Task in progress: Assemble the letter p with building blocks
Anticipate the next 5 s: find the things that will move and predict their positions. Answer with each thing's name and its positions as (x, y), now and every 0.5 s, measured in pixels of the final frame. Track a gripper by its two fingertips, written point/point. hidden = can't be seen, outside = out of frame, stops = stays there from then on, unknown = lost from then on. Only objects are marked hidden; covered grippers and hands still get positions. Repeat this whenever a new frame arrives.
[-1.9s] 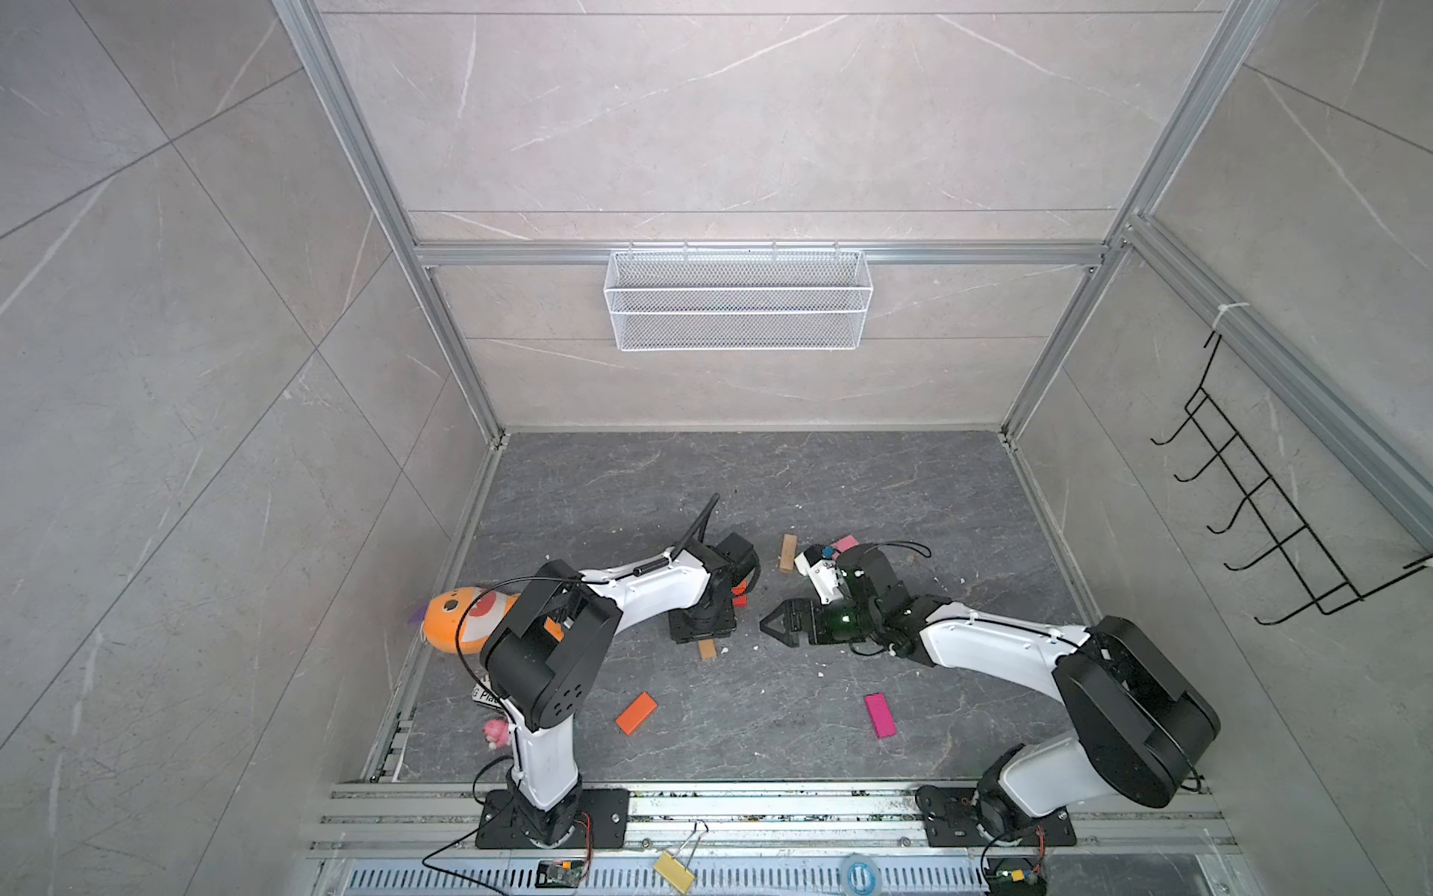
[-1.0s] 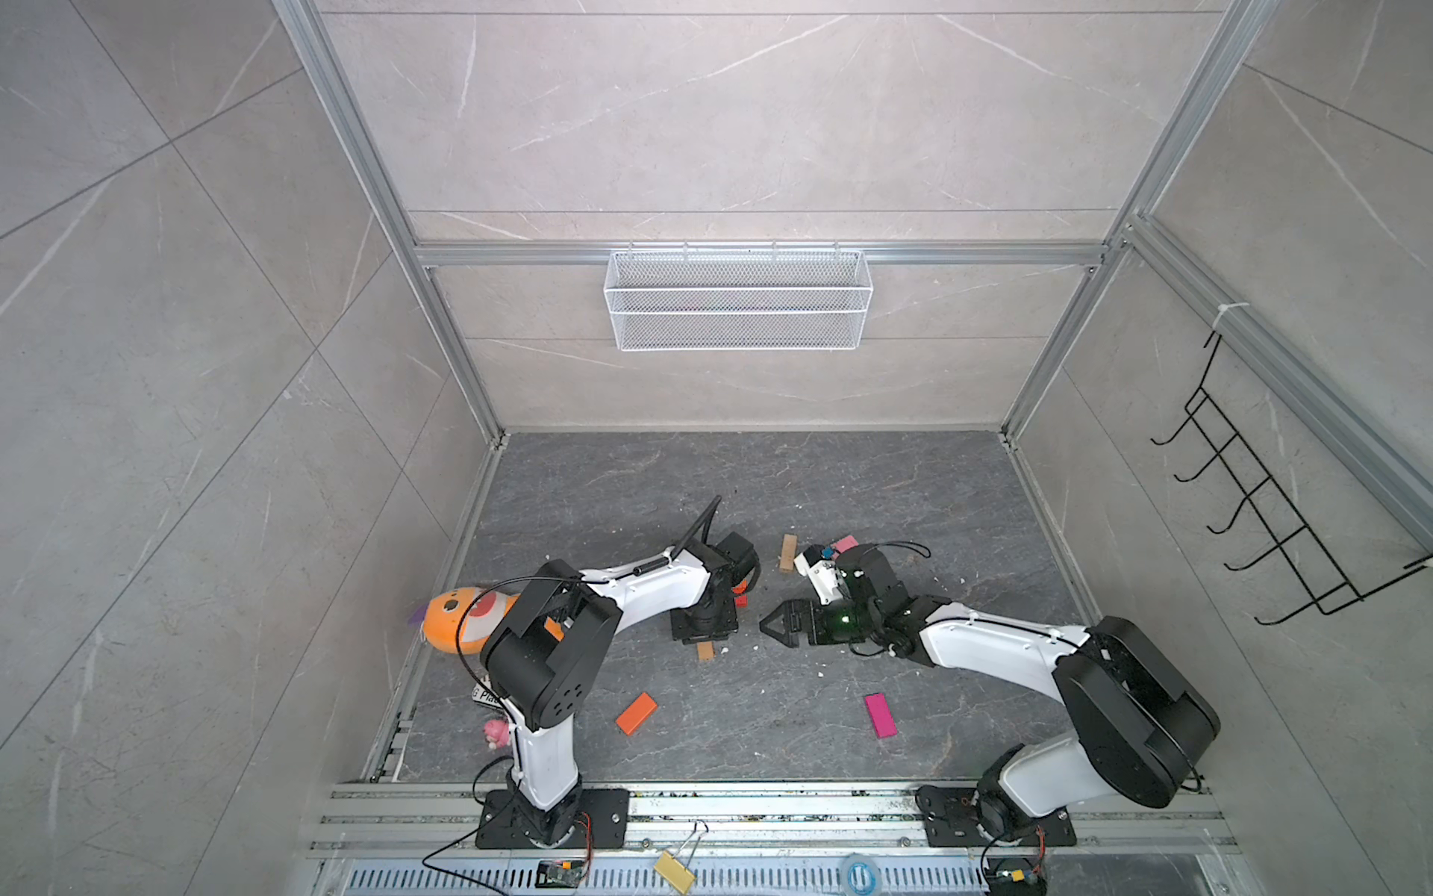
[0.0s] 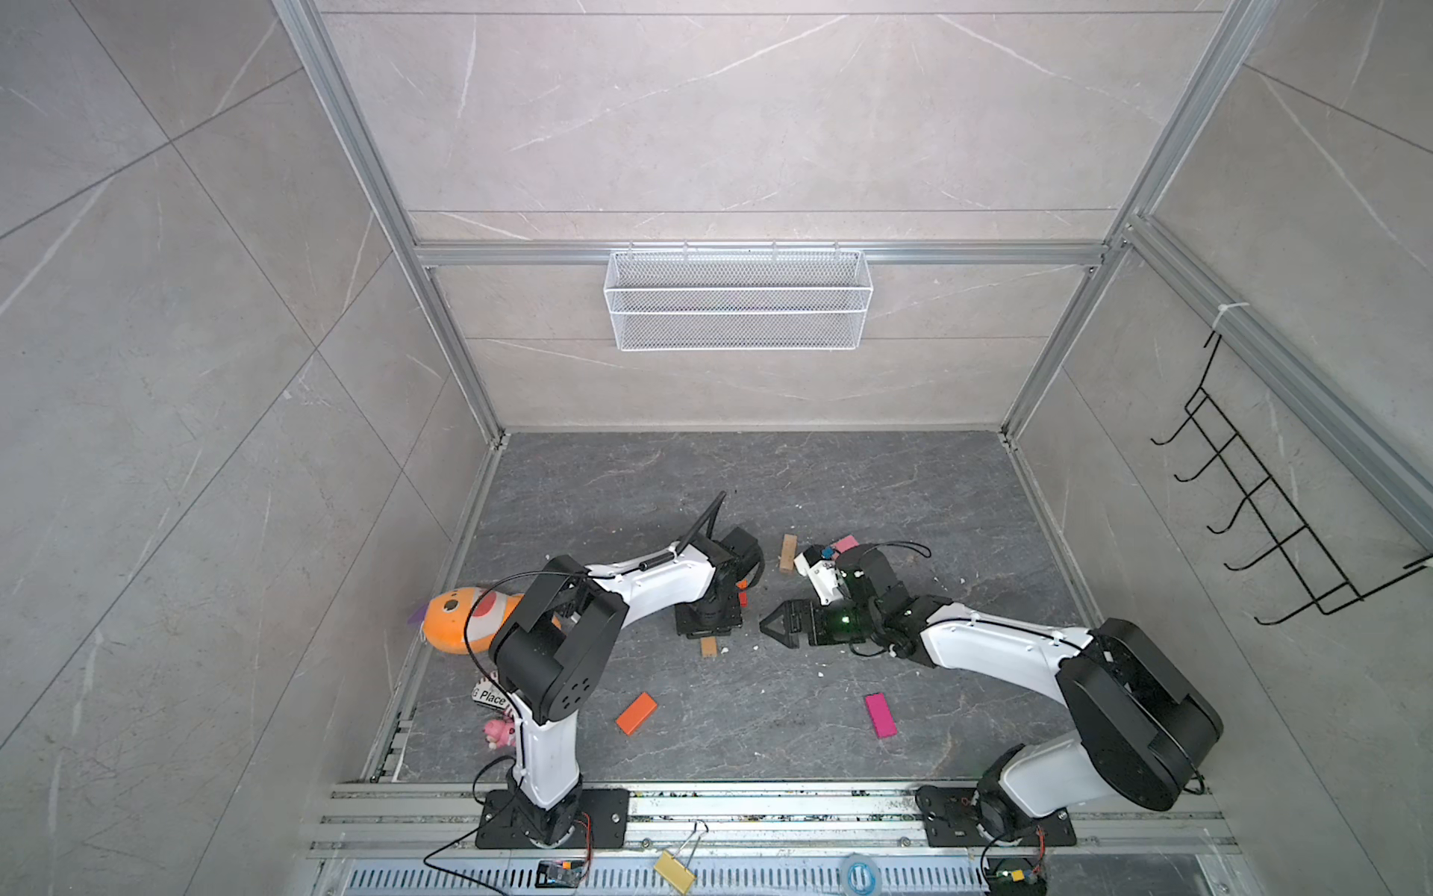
robot's left gripper: (700, 632)/(714, 631) (700, 632)/(714, 631) (701, 632)/(715, 630) (698, 632)/(720, 630) (695, 631)/(724, 627) (685, 584)/(726, 578) (644, 586)/(704, 588) (656, 574)/(715, 587) stops
robot's right gripper: (761, 627)/(797, 625) (762, 629)/(798, 627) (761, 629)/(797, 626) (761, 629)/(797, 626) (761, 629)/(798, 626) (769, 616)/(808, 612) (796, 573)/(845, 575) (823, 542)/(873, 545) (812, 544)/(858, 538) (818, 548)/(853, 543) (826, 560)/(857, 558)

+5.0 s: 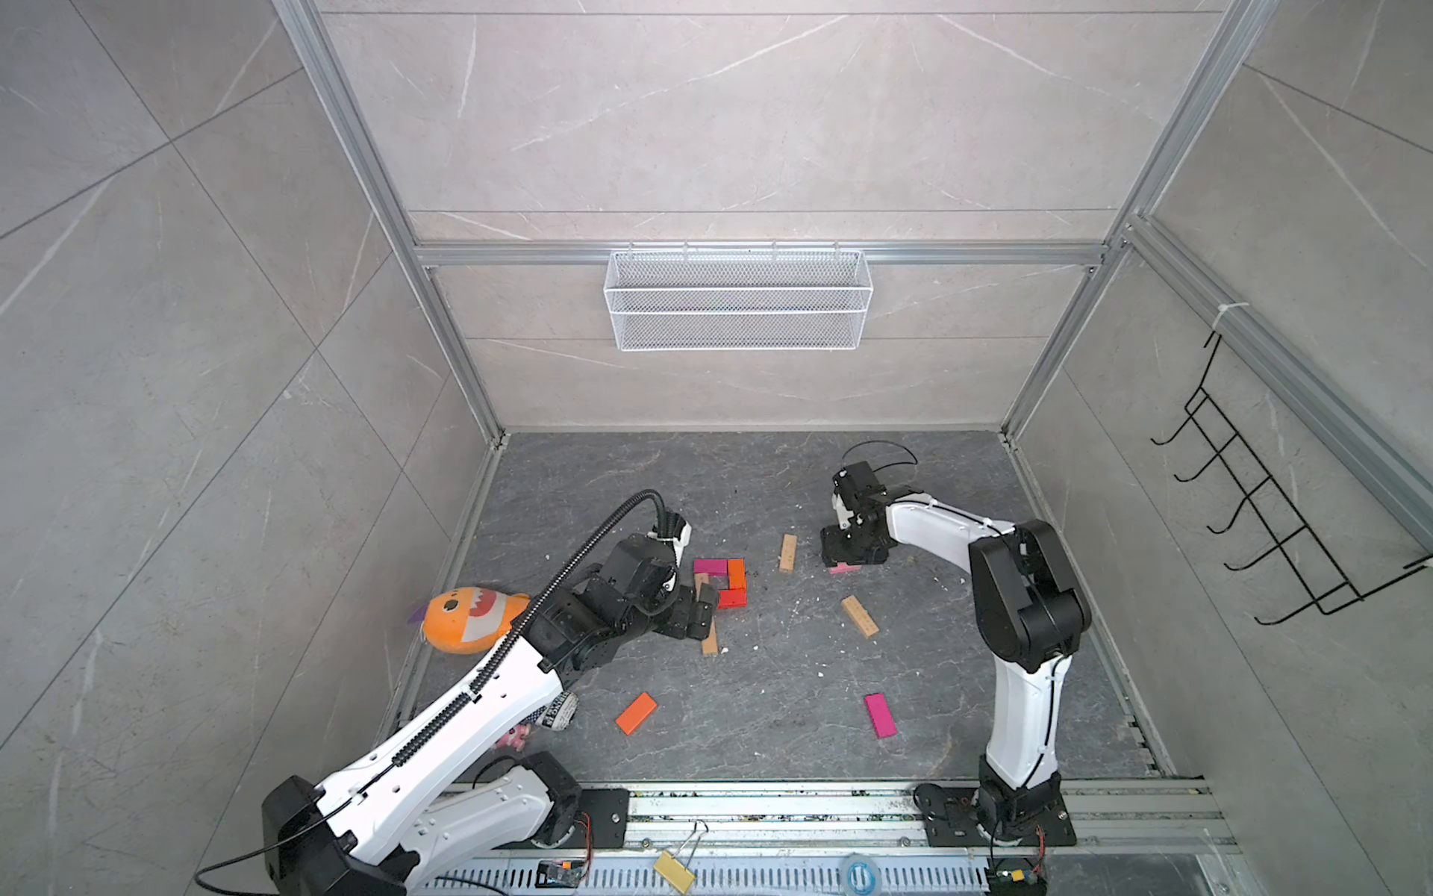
light pink block: (842, 564) hidden (811, 614) stops
robot's right gripper: (825, 559)/(856, 556) (808, 564)/(841, 563) (797, 603)/(830, 604) (799, 605)/(832, 606) (793, 603)/(827, 604) (788, 602)/(826, 604) (783, 596)/(830, 598) (826, 625)/(878, 628) (864, 700)/(909, 709) (861, 705)/(889, 711) (852, 696)/(871, 698)

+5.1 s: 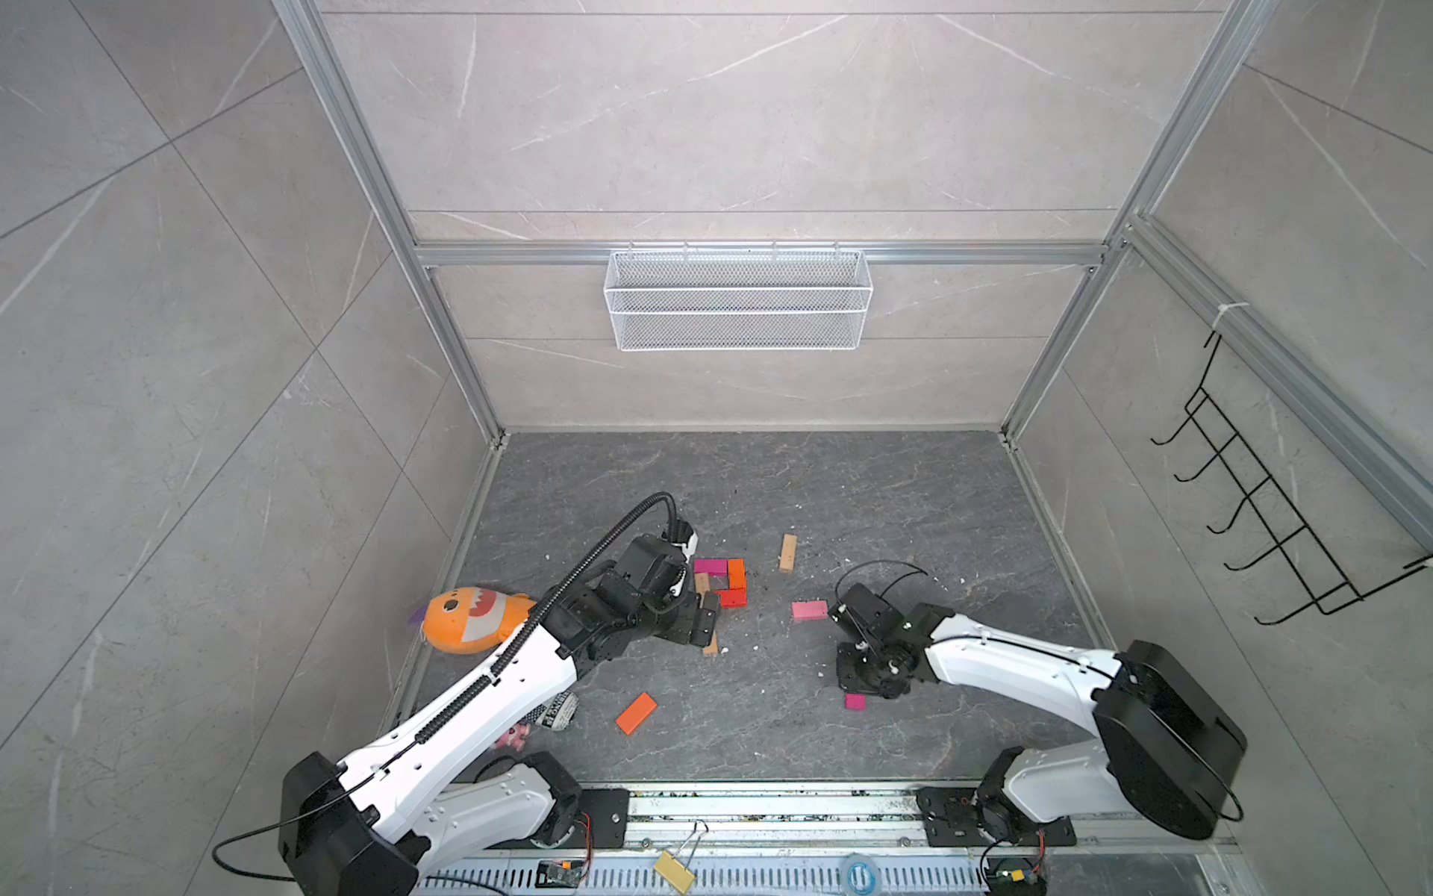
magenta block: (853, 690) (846, 641) (842, 634) hidden hidden hidden hidden hidden hidden hidden hidden
robot's left gripper: (662, 595)/(718, 610) (662, 595)/(718, 611) (673, 597)/(728, 613) (690, 598)/(743, 617) (692, 601)/(740, 625) stops
robot's right gripper: (844, 680)/(862, 682) (836, 634)/(853, 634) (830, 629)/(854, 627) (839, 645)/(865, 644) (834, 646)/(858, 646) (837, 645)/(861, 645) (836, 647)/(858, 647) (835, 644)/(855, 644) stops

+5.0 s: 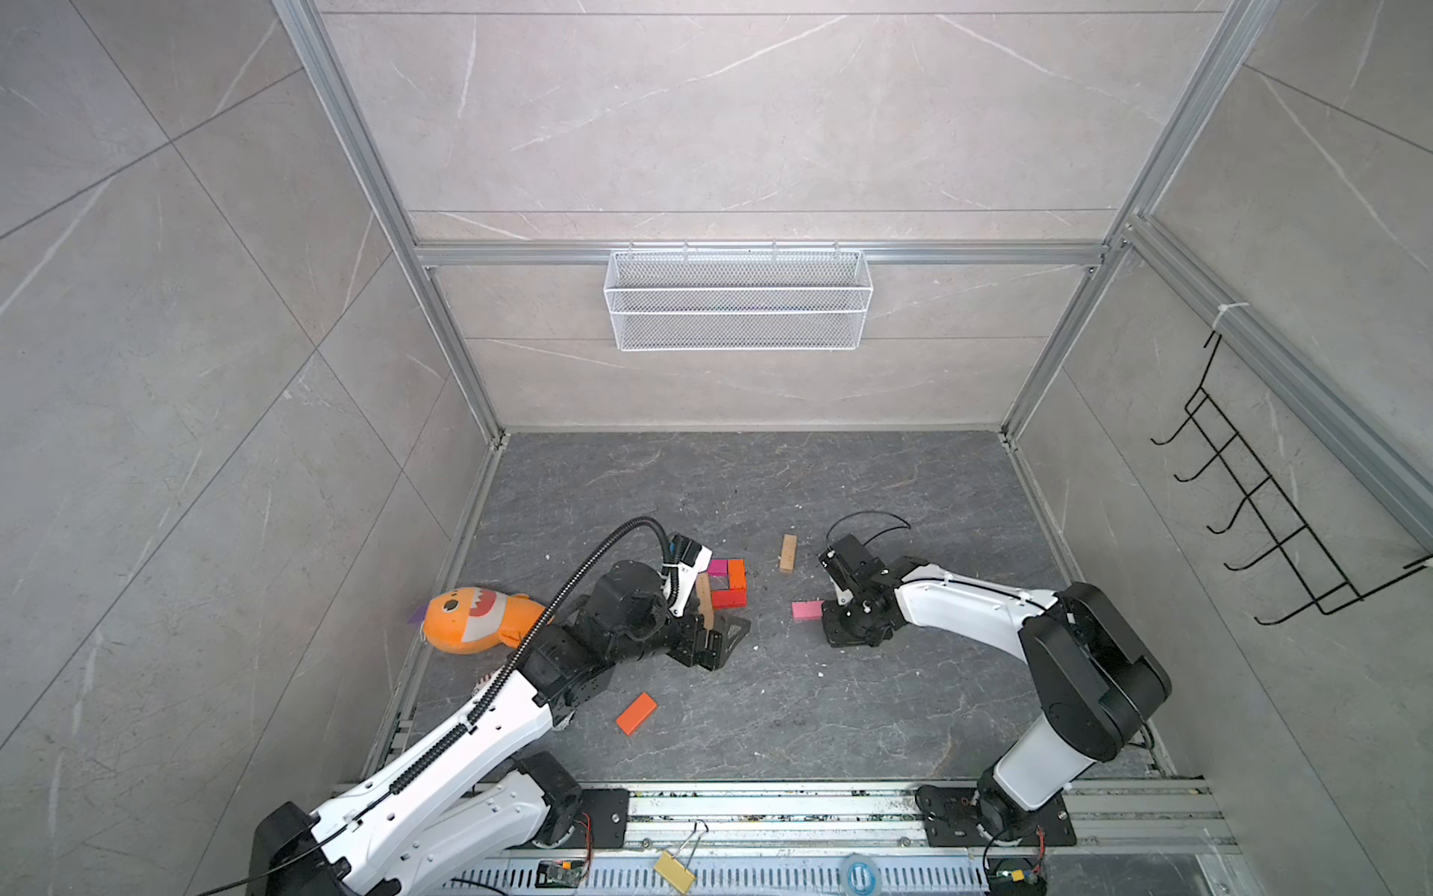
robot's left gripper: (701, 604)/(748, 627) (701, 604)/(748, 627) (700, 606)/(748, 628) (700, 606)/(747, 628) (699, 605)/(747, 627) (654, 584)/(712, 599) (644, 582)/(698, 585) (649, 578)/(696, 570) stops
robot's right gripper: (829, 636)/(849, 635) (827, 636)/(850, 634) (823, 635)/(851, 633) (820, 635)/(854, 633) (816, 621)/(852, 620) (776, 562)/(810, 566) (770, 555)/(798, 559) (774, 557)/(790, 559) (780, 569)/(792, 570) (796, 591)/(824, 591) (763, 572)/(790, 572)

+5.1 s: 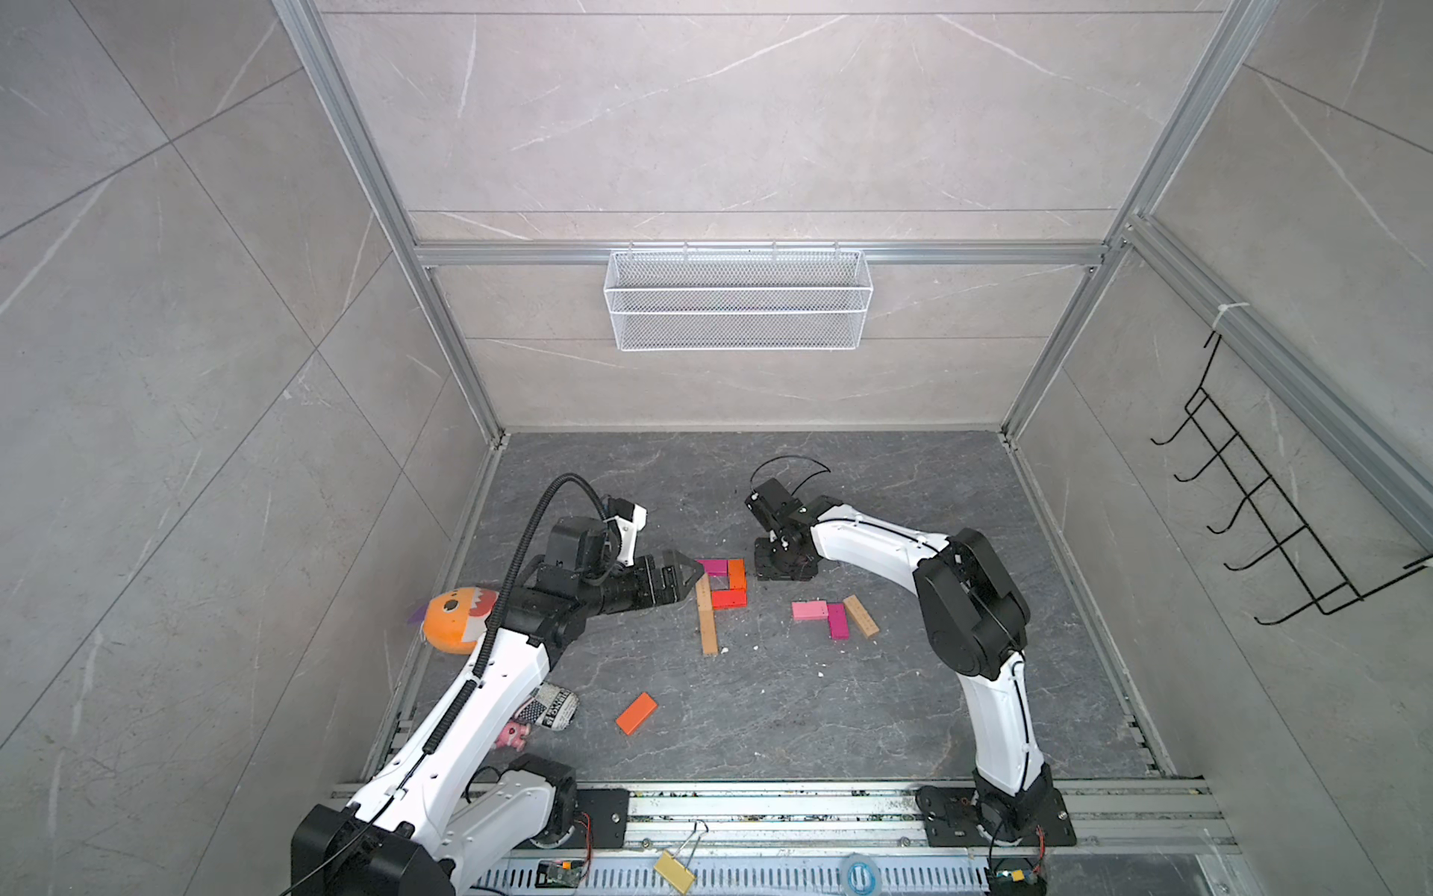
robot's right gripper: (763, 571)/(788, 571) (771, 571)/(785, 571) (798, 603)/(813, 602) (814, 667)/(830, 667) (804, 667)/(819, 667) (799, 660)/(814, 660) stops

